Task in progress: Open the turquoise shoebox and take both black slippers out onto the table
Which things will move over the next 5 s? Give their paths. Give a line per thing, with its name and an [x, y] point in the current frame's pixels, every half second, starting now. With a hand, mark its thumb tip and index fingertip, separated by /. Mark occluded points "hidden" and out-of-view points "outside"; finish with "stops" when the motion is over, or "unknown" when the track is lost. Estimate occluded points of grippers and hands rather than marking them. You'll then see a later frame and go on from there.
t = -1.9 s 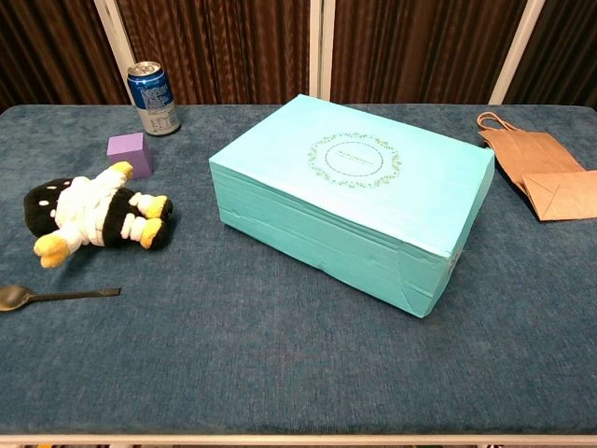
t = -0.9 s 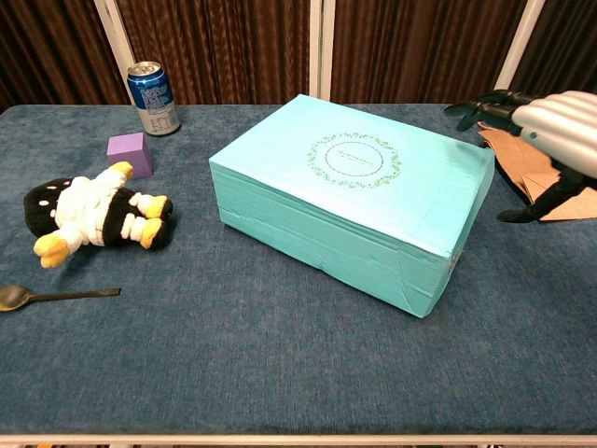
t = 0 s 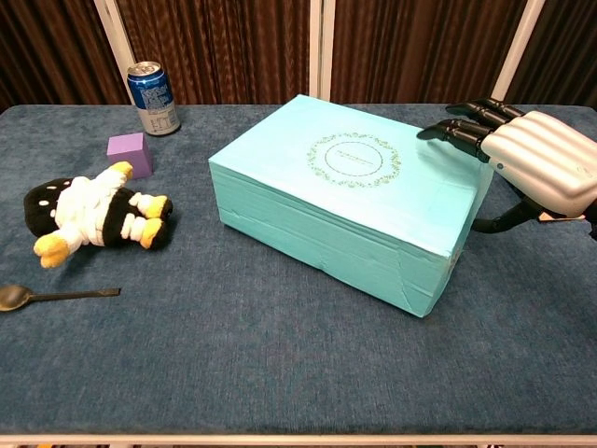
turquoise shoebox: [352, 197] [329, 186] [334, 152] [359, 144] [349, 160] [342, 173] stops
five-fingered robot hand: [470, 225]/[418, 136] [447, 200]/[417, 157] [459, 153]/[453, 105] [481, 92]/[483, 124] [505, 128]/[500, 133] [563, 166]/[540, 146] [529, 116]/[491, 78] [397, 147]/[355, 91] [323, 181]/[291, 126] [309, 191]/[277, 139] [302, 186]/[268, 145]

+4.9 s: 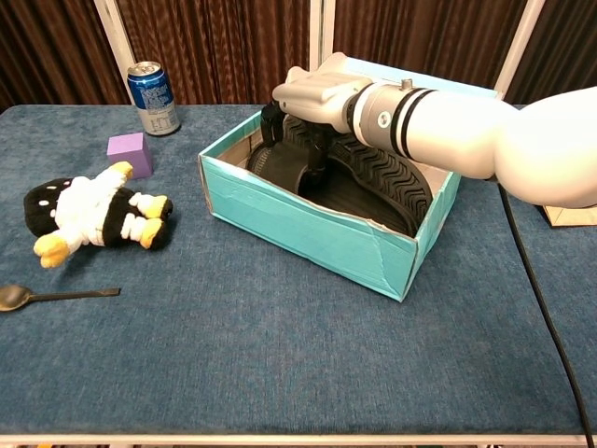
black slipper: [328, 189] [325, 183] [326, 175] [339, 161] [354, 146] [396, 112] [529, 168] [558, 213] [556, 229] [549, 241] [541, 256]
five-fingered robot hand: [303, 188]/[269, 145] [296, 180]/[266, 147] [294, 167]/[270, 143] [311, 136]/[295, 114] [334, 100]/[317, 81] [393, 57]/[373, 30] [539, 117]/[515, 89] [573, 171]/[550, 142] [572, 195]/[541, 160] [571, 206]/[529, 142] [585, 200]/[532, 100]

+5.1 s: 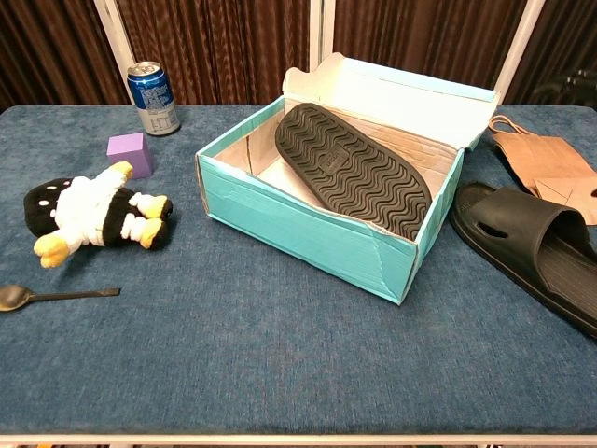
black slipper: [354, 174] [354, 174] [354, 174] [349, 178] [339, 181] [331, 184] [321, 172] [307, 135] [312, 99] [463, 114] [519, 178]
five-fingered robot hand: [591, 193]/[534, 93] [451, 105]/[396, 3] [404, 144]/[338, 68] [393, 157]/[306, 99] [380, 171]/[285, 123] [367, 180]/[284, 144] [347, 172]/[304, 154] [332, 127]/[288, 101] [344, 93]/[305, 55] [506, 103]/[459, 68] [563, 170]/[515, 136]

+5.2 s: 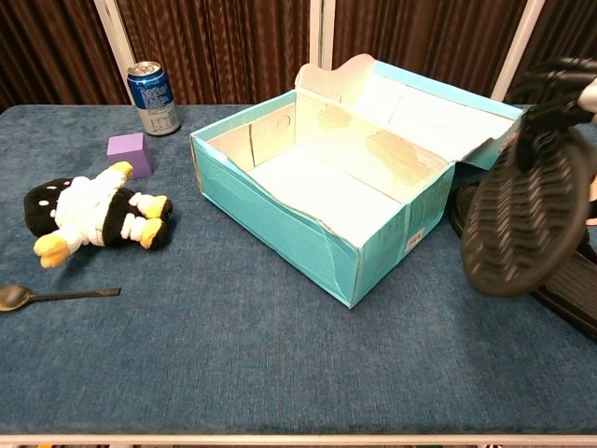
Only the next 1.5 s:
black slipper: [528, 207] [459, 236] [481, 254] [480, 254]
five-fingered robot hand: [571, 201]/[524, 168] [526, 222]/[456, 123] [546, 208]/[476, 88] outside

